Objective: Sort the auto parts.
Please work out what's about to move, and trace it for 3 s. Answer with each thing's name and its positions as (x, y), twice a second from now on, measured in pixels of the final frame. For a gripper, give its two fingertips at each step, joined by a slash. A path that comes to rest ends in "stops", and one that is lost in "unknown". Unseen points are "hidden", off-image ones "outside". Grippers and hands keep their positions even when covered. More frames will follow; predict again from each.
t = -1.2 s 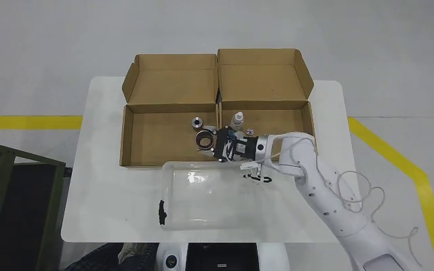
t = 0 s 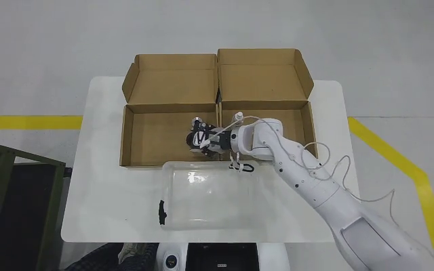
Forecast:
robot's right gripper: (191, 150)/(194, 132) (191, 150)/(194, 132) (191, 149)/(194, 129) (187, 147)/(192, 119) (217, 151)/(232, 114) (256, 160)/(290, 116) (285, 164)/(328, 127)

